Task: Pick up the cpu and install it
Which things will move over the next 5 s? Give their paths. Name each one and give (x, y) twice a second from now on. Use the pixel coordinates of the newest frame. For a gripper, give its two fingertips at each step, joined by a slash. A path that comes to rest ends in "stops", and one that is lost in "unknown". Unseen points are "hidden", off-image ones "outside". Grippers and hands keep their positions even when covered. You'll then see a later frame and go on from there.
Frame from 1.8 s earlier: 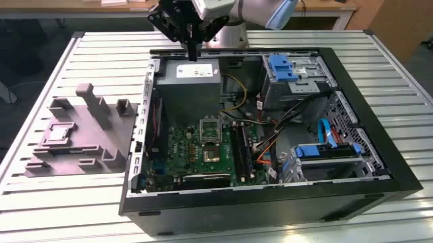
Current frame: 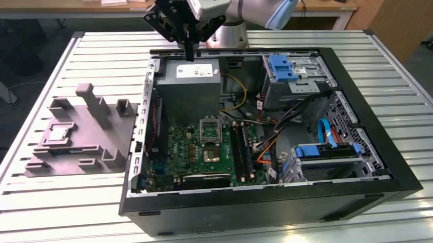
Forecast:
gripper: (191, 60)/(191, 60) (187, 60)/(187, 60) (183, 61)/(183, 61) (180, 61)/(180, 61) (180, 61)/(180, 61) (179, 61)/(179, 61) (175, 61)/(175, 61) (168, 61)/(168, 61) (159, 62)/(159, 62) (151, 63)/(151, 63) (143, 64)/(143, 64)

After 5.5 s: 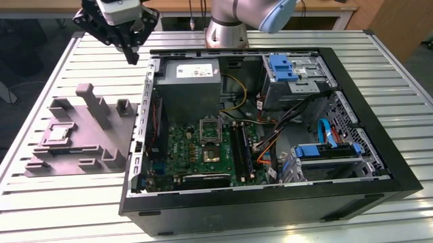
gripper: (136, 64)/(135, 64) (129, 65)/(128, 65) (116, 65)/(116, 65) (106, 66)/(106, 66) (100, 67)/(100, 67) (93, 67)/(93, 67) (85, 68)/(84, 68) (74, 69)/(74, 69) (63, 70)/(62, 70) (51, 71)/(51, 71) (41, 72)/(41, 72)

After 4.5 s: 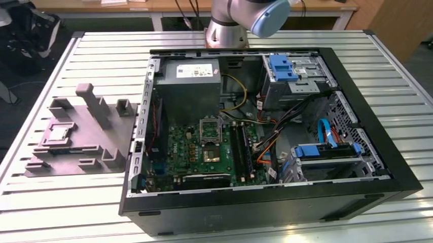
gripper: (51, 71)/(51, 71) (41, 72)/(41, 72) (31, 73)/(31, 73) (21, 74)/(21, 74) (12, 75)/(11, 75) (5, 75)/(5, 75) (5, 75)/(5, 75) (5, 75)/(5, 75) (5, 75)/(5, 75) (10, 75)/outside (15, 75)/outside

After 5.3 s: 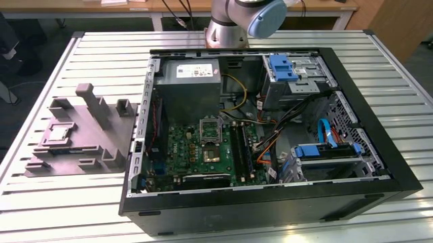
gripper: (17, 74)/outside (19, 73)/outside (19, 73)/outside (19, 73)/outside (21, 75)/outside (23, 78)/outside (26, 81)/outside (28, 84)/outside (30, 87)/outside (33, 90)/(1, 91) (35, 92)/(3, 94)

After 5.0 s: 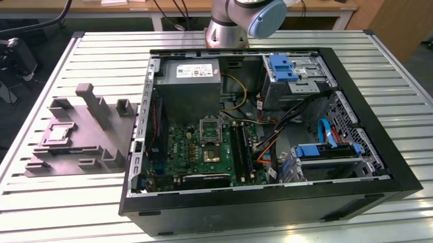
gripper: (35, 92)/(3, 94) (36, 94)/(5, 95) (37, 96)/(6, 97) (38, 97)/(8, 99) (40, 99)/(9, 100) (42, 101)/(12, 103) (43, 103)/(13, 104) (43, 103)/(13, 105) stops

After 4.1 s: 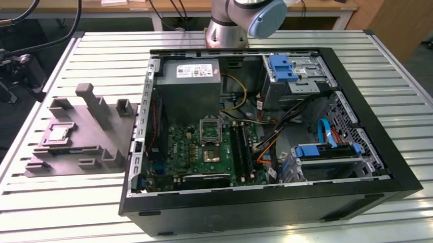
gripper: (43, 103)/(13, 105) (45, 103)/(15, 105) (47, 105)/(17, 106) (49, 108)/(20, 110) (50, 113)/(21, 115) (56, 116)/(27, 117) (58, 117)/(30, 118) (58, 119)/(36, 120) (60, 121)/(39, 122) stops

